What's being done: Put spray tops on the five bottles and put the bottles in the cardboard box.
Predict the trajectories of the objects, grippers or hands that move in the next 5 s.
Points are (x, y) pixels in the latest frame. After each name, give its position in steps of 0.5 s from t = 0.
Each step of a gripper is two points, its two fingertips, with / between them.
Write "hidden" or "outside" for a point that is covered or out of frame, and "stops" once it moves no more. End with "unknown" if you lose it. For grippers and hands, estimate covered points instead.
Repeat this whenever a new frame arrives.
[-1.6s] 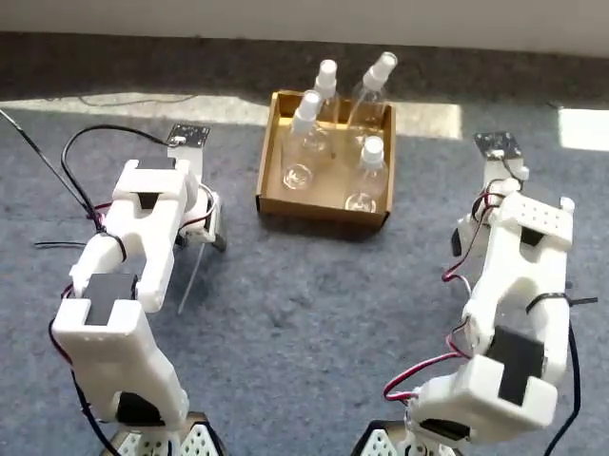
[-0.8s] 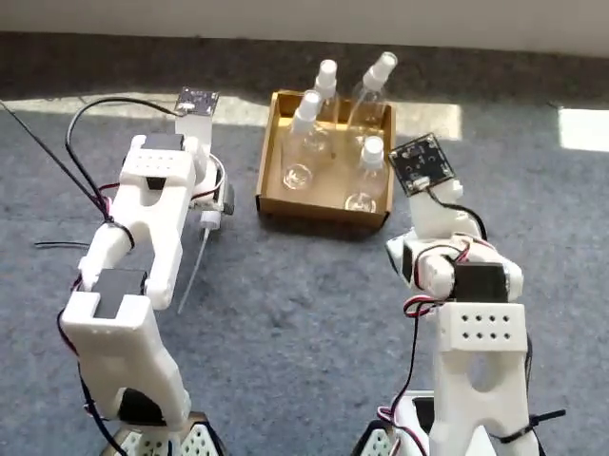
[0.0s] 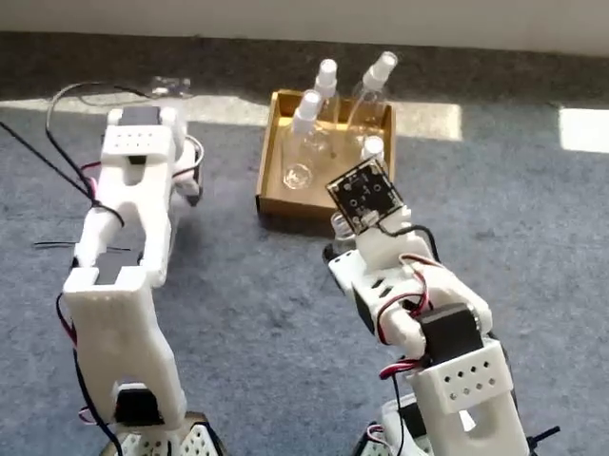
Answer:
white spray top with tube: (178, 211) (225, 173) (272, 134) (323, 129) (354, 142) (352, 163) (337, 182) (320, 217) (314, 233) stops
clear plastic bottle: (348, 249) (336, 256) (323, 263) (319, 268) stops
left gripper: (175, 202)/(194, 204) (224, 152)/(249, 157) (272, 101)/(304, 111) (326, 88)/(360, 102) (357, 100)/(394, 116) (353, 126)/(390, 140) (329, 138)/(366, 150) (293, 157)/(332, 172) (282, 173)/(320, 191) (289, 185)/(323, 207) (289, 191)/(323, 216)
right gripper: (326, 250)/(364, 234) (309, 247)/(345, 230) (292, 245)/(327, 226) (286, 247)/(321, 226) stops

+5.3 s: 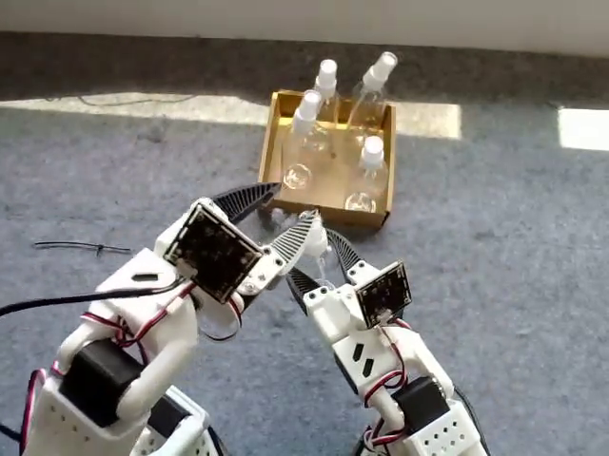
white spray top with tube: (316, 237) (311, 176) (296, 117) (288, 99) (302, 125) (306, 134) (314, 138) (315, 134) (318, 135) (321, 136) (321, 140)
clear plastic bottle: (319, 268) (316, 218) (303, 167) (293, 146) (304, 163) (308, 170) (313, 171) (314, 168) (317, 169) stops
left gripper: (281, 185)/(317, 212) (211, 221)/(234, 231) (169, 244)/(184, 244) stops
right gripper: (285, 248)/(322, 227) (285, 199)/(324, 182) (273, 147)/(314, 132) (262, 121)/(303, 107) (274, 136)/(315, 123) (281, 142)/(320, 132) (289, 143)/(326, 133) (289, 140)/(328, 131) (294, 141)/(332, 133) (297, 142)/(335, 134) (299, 146)/(336, 139)

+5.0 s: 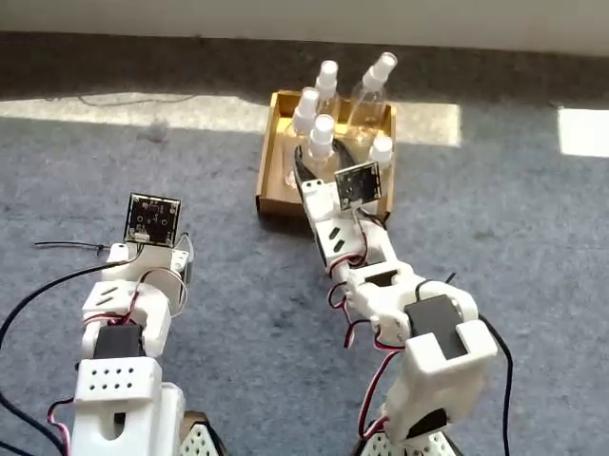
white spray top with tube: (321, 140) (322, 140) (323, 139) (324, 138) (328, 139) (336, 144) stops
clear bottle with spray top: (323, 113) (323, 113) (323, 113) (323, 113) (323, 113) (323, 113) (319, 115) (301, 124) (290, 130) stops
clear bottle with spray top: (368, 105) (368, 105) (368, 105) (368, 105) (368, 105) (368, 105) (363, 106) (336, 106) (320, 106) stops
clear bottle with spray top: (371, 177) (371, 176) (373, 175) (375, 174) (377, 173) (382, 164) (380, 138) (374, 150) (370, 157) stops
right gripper: (299, 146)/(336, 139) (299, 146)/(336, 139) (300, 146)/(337, 137) (302, 145)/(339, 135) (303, 144)/(343, 132) (305, 143)/(355, 130) (306, 143)/(358, 128) (307, 140)/(359, 125) (312, 135)/(351, 123) (326, 137)/(339, 133) (354, 189)/(364, 187)

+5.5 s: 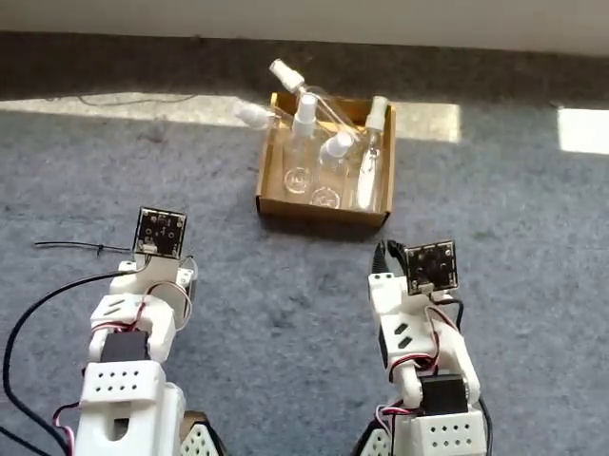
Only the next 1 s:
left gripper: (174, 260)/(187, 261) (177, 290)/(189, 291) (175, 282)/(188, 283)
right gripper: (382, 241)/(389, 240) (374, 291)/(383, 290) (372, 320)/(383, 318)

